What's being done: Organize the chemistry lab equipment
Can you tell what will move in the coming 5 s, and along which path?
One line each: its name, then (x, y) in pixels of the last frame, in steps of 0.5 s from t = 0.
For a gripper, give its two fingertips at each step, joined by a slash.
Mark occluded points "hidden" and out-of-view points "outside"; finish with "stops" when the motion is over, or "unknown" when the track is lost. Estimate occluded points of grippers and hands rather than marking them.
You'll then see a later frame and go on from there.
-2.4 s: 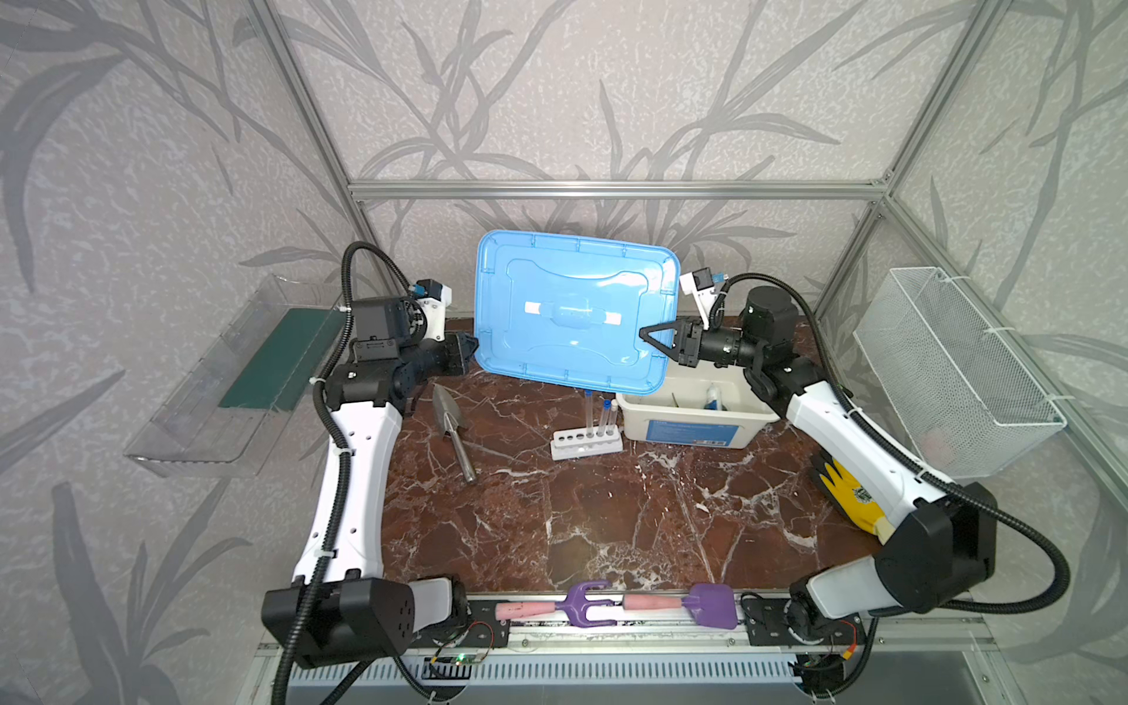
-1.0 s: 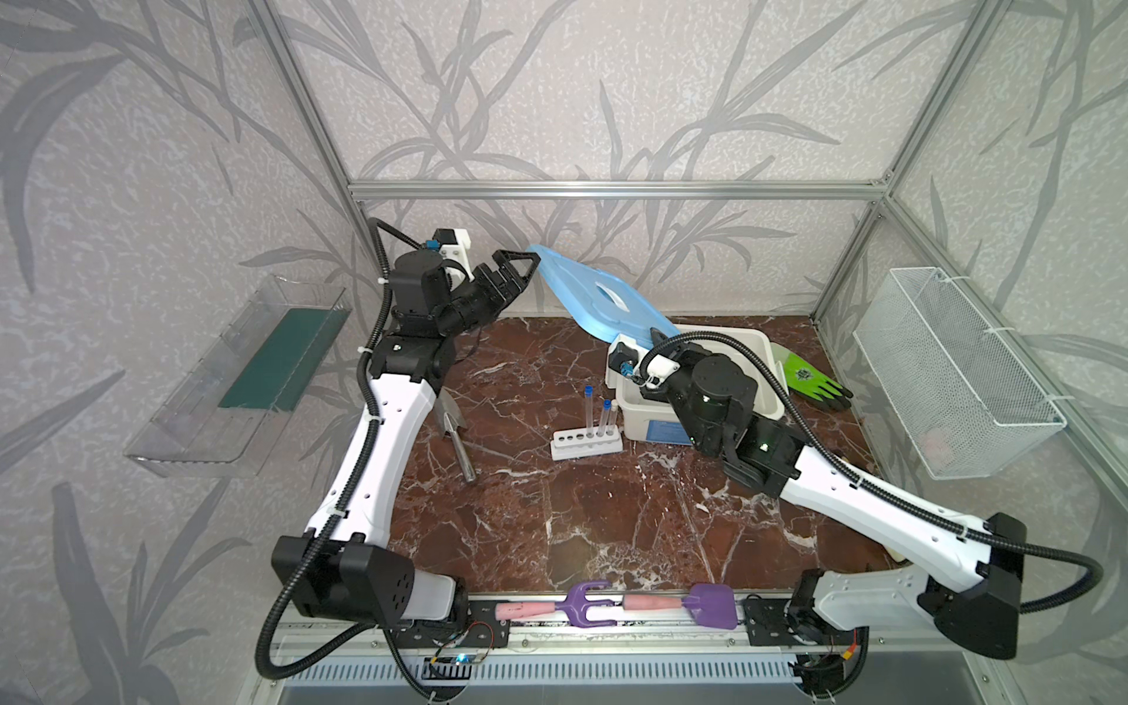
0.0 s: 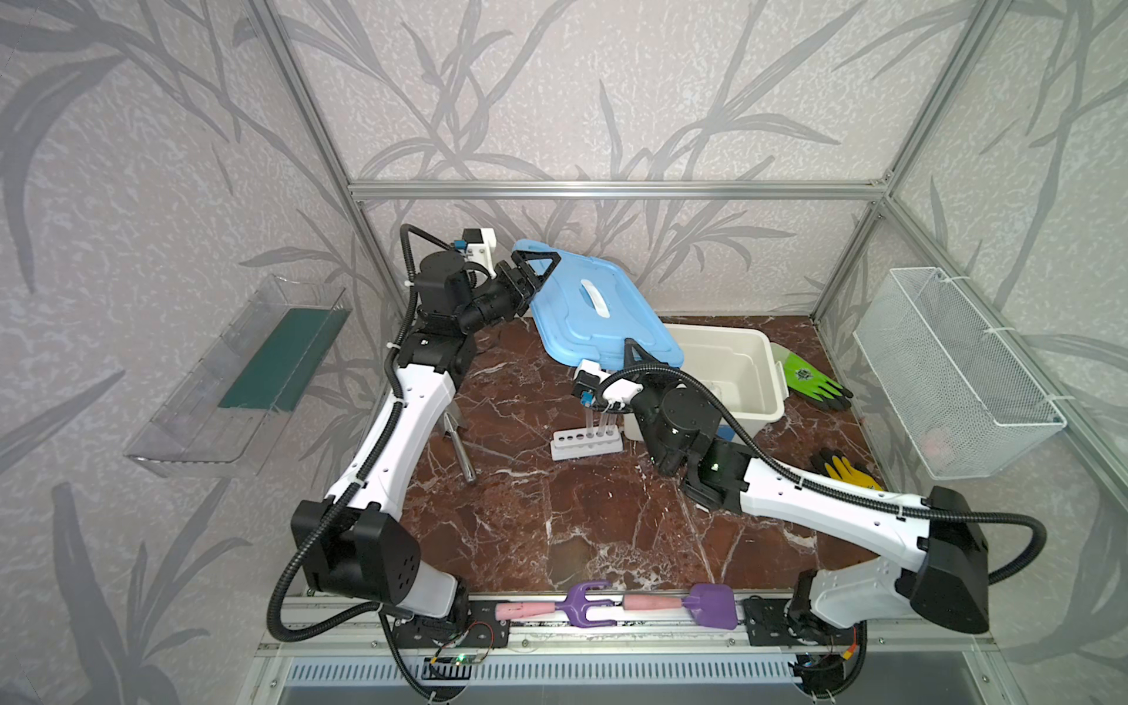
blue plastic box lid: (596, 307) (603, 303) (613, 294) (614, 289) (613, 291) (617, 306) (621, 309) (632, 314) (639, 315) (641, 319) (636, 344)
robot's left gripper: (546, 279)/(559, 257) (556, 272)/(561, 262) (566, 263)/(567, 260) (568, 256)/(569, 253) (571, 259)/(572, 257) (578, 270)/(578, 267) (583, 273)/(584, 271) (592, 278)/(592, 276) (599, 278)/(599, 275) (602, 281)/(602, 275) (593, 282)/(596, 268)
robot's right gripper: (624, 344)/(627, 340) (626, 348)/(630, 342) (622, 358)/(629, 349) (617, 371)/(639, 343) (684, 382)/(730, 349) (689, 334)/(717, 329) (677, 316)/(686, 315) (669, 319)/(673, 320) (674, 318)/(674, 320) (677, 318)/(676, 321) (685, 318)/(684, 320)

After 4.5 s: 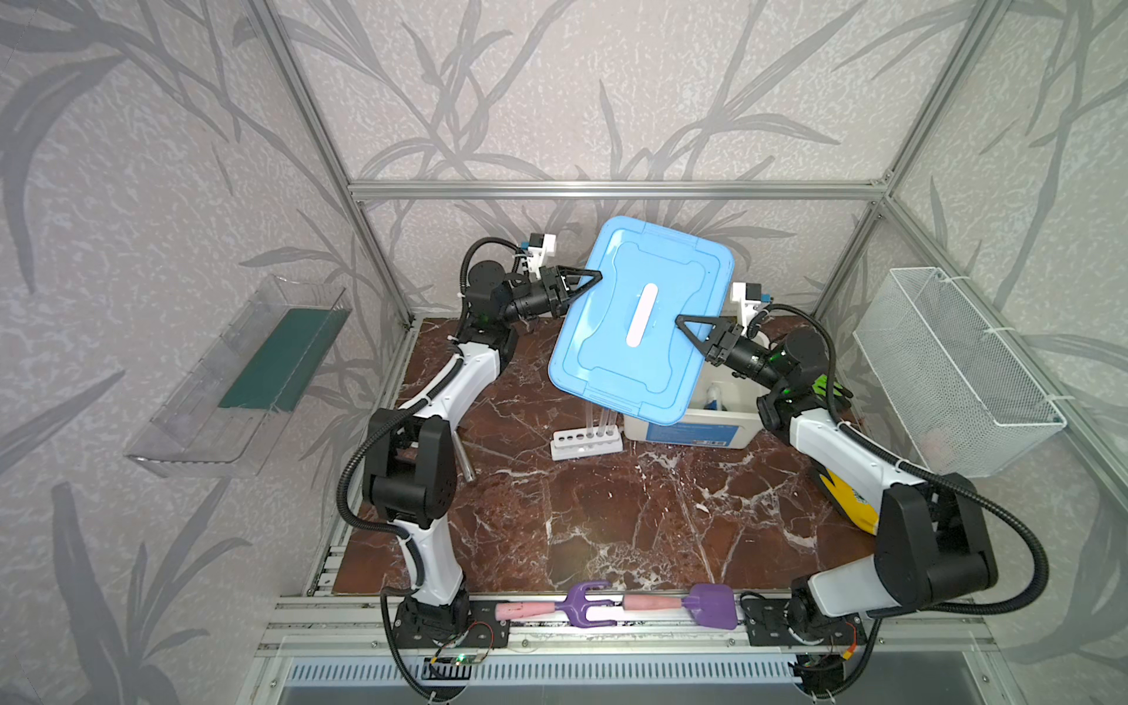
blue plastic box lid: (641, 319) (638, 344) (659, 346) (699, 329) (717, 319) (728, 309) (732, 300) (736, 294) (730, 310) (724, 325) (715, 336)
robot's left gripper: (601, 281)/(602, 275) (592, 282)/(595, 267) (544, 266)/(547, 251) (548, 290)/(554, 276) (599, 323)/(609, 310) (620, 342)/(632, 325) (647, 341)/(658, 325) (654, 321)/(658, 313) (657, 316)/(658, 313) (646, 330)/(647, 328) (639, 337)/(640, 335)
robot's right gripper: (677, 318)/(676, 321) (684, 317)/(684, 320) (700, 322)/(700, 326) (742, 322)/(742, 326) (759, 322)/(759, 327) (773, 303)/(772, 307) (775, 297)/(774, 301) (778, 299)/(777, 304) (758, 328)/(758, 338) (754, 335)/(757, 353) (772, 340)/(779, 362)

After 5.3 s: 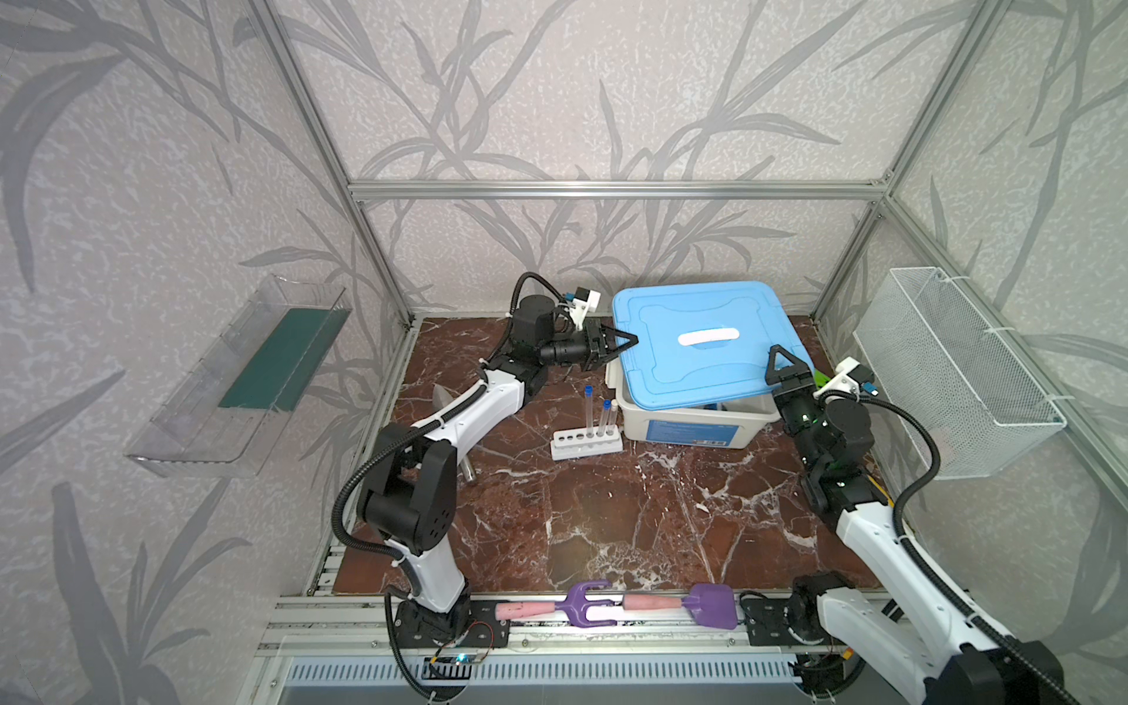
blue plastic box lid: (710, 342) (705, 350) (699, 356) (693, 360) stops
robot's right gripper: (776, 347)/(785, 368) (774, 366)/(782, 382) (777, 381)/(783, 396) (774, 388)/(780, 403) (775, 390)/(781, 405) (777, 391)/(785, 406) (777, 369)/(798, 384) (765, 374)/(791, 385) (768, 389)/(790, 398) (769, 396)/(787, 403) (774, 400)/(791, 407)

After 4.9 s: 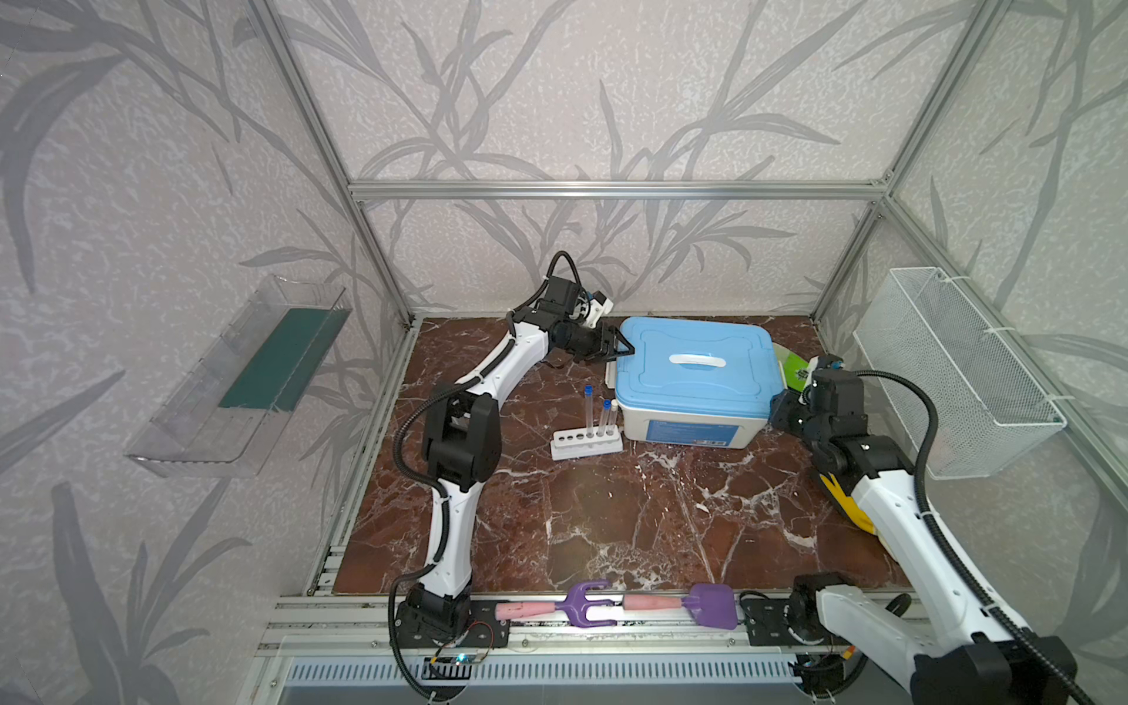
robot's left gripper: (621, 357)/(635, 351) (619, 360)/(634, 355) (617, 360)/(633, 356) (614, 362)/(632, 358) (604, 343)/(627, 339) (597, 359)/(619, 352) (601, 364)/(624, 355) (609, 373)/(632, 365) (614, 374)/(632, 367) (613, 369)/(628, 364) (615, 365)/(627, 362)
robot's right gripper: (773, 399)/(791, 406) (772, 402)/(789, 409) (774, 409)/(790, 415) (771, 410)/(791, 418) (761, 381)/(799, 390) (737, 384)/(780, 388) (731, 378)/(773, 382) (730, 378)/(771, 383) stops

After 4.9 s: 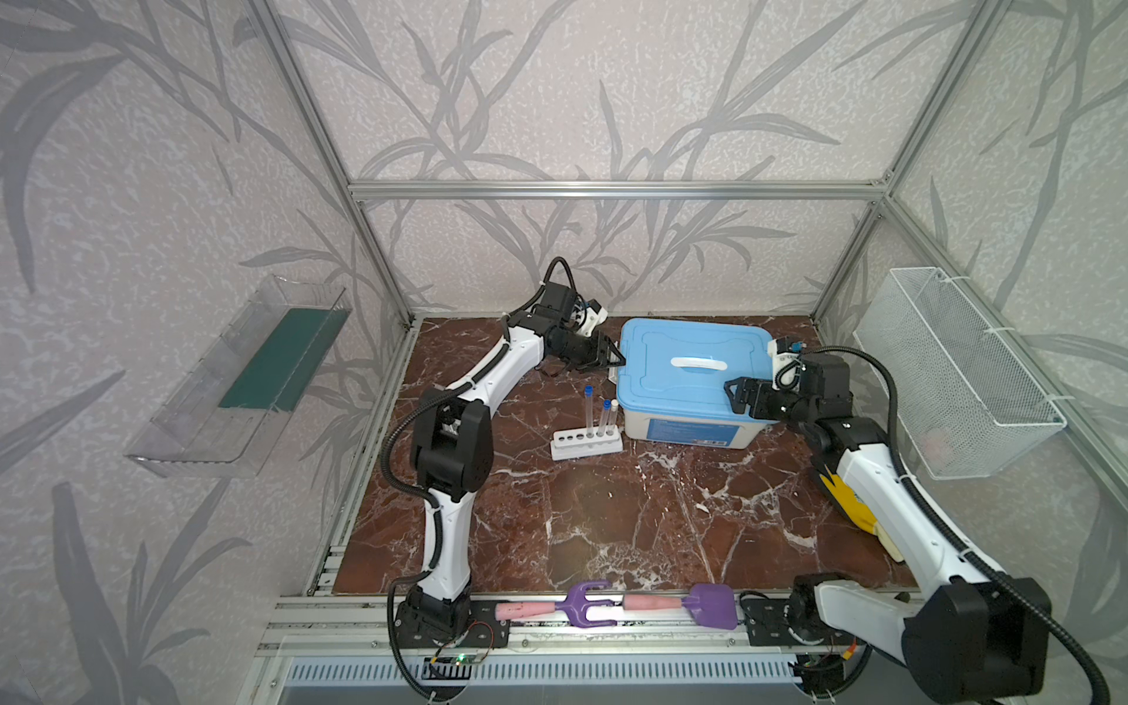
robot's left gripper: (614, 366)/(626, 362) (616, 363)/(630, 363) (617, 363)/(629, 363) (618, 362)/(630, 363) (618, 361)/(631, 362) (620, 360)/(634, 362) (621, 360)/(634, 363) (624, 350)/(639, 354) (640, 335)/(655, 340) (667, 360)/(682, 366) (677, 373)/(690, 379)
robot's right gripper: (727, 385)/(765, 389) (726, 383)/(763, 387) (726, 382)/(763, 386) (727, 382)/(763, 386) (726, 381)/(762, 385) (727, 380)/(761, 384) (728, 380)/(761, 384) (728, 380)/(761, 384) (724, 378)/(758, 382) (728, 384)/(767, 388) (753, 383)/(794, 392)

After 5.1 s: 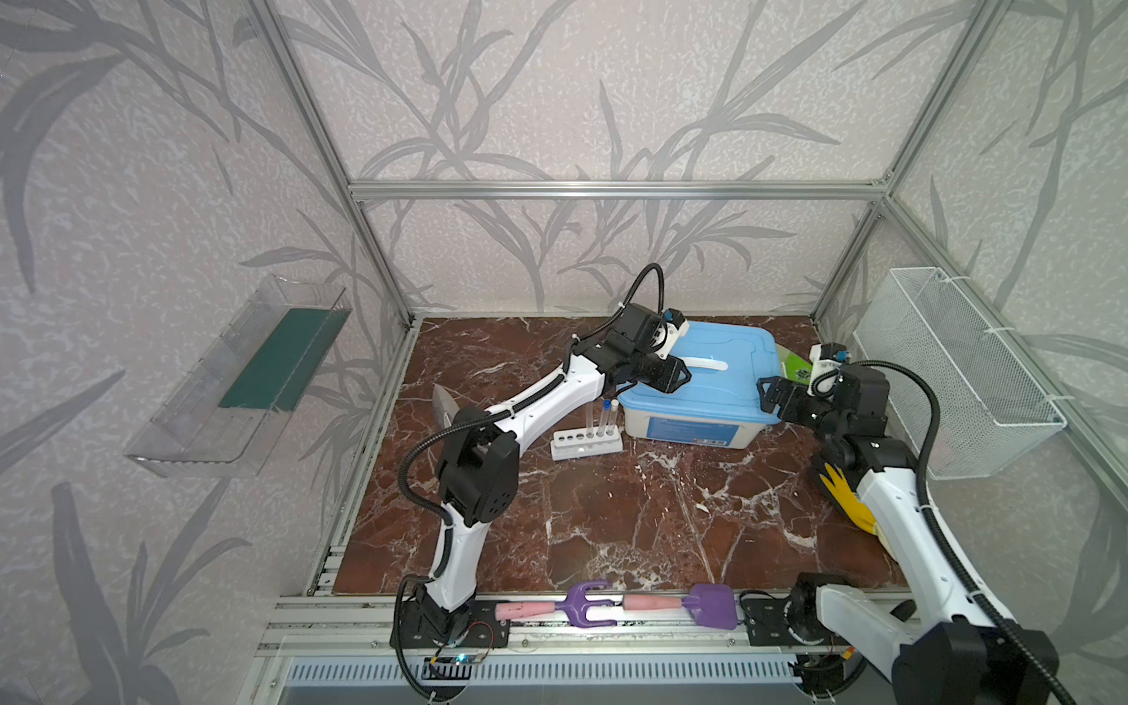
robot's right gripper: (760, 382)/(799, 393) (777, 378)/(806, 398) (765, 372)/(786, 392) (758, 375)/(774, 393) (762, 375)/(774, 388) (763, 374)/(774, 385) (762, 372)/(775, 382) stops

